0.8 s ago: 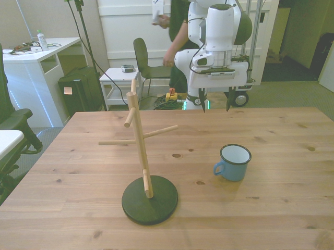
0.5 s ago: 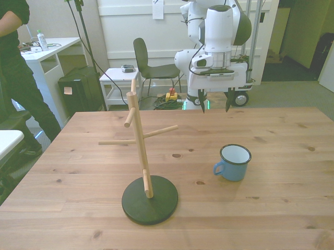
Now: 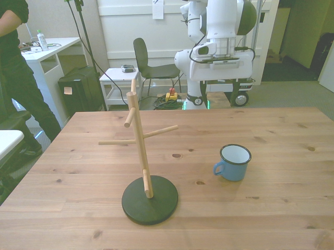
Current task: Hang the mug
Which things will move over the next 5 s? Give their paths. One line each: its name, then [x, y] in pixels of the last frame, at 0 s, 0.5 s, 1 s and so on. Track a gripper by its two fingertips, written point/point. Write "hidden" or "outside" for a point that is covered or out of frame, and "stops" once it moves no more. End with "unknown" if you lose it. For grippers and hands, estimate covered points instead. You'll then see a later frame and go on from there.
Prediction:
blue enamel mug: [234, 162] [234, 162] [234, 162] [234, 162] [234, 162] [234, 162] [229, 161] [224, 160] [197, 137] [173, 121] [167, 122]
robot gripper: [207, 108]/[232, 107] [224, 122]/[250, 121] [237, 138]/[263, 137] [242, 152]/[267, 150] [243, 158]/[263, 156] [244, 159]/[254, 158] [240, 160]/[246, 160] [235, 160]/[239, 160] [209, 137]/[212, 139] [185, 122]/[188, 123] [179, 123]/[182, 124]

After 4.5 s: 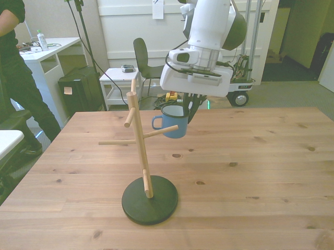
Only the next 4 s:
blue enamel mug: [173, 121] [167, 122] [160, 123] [153, 124] [154, 127] [157, 132] [159, 138] [150, 151] [136, 165]
robot gripper: [185, 122]/[188, 123] [179, 123]/[182, 124] [173, 123]/[176, 125] [166, 124]/[170, 126] [169, 127]/[172, 129] [171, 133]/[174, 136] [172, 139]/[176, 142] [171, 144]/[177, 147] [170, 148]/[178, 148]

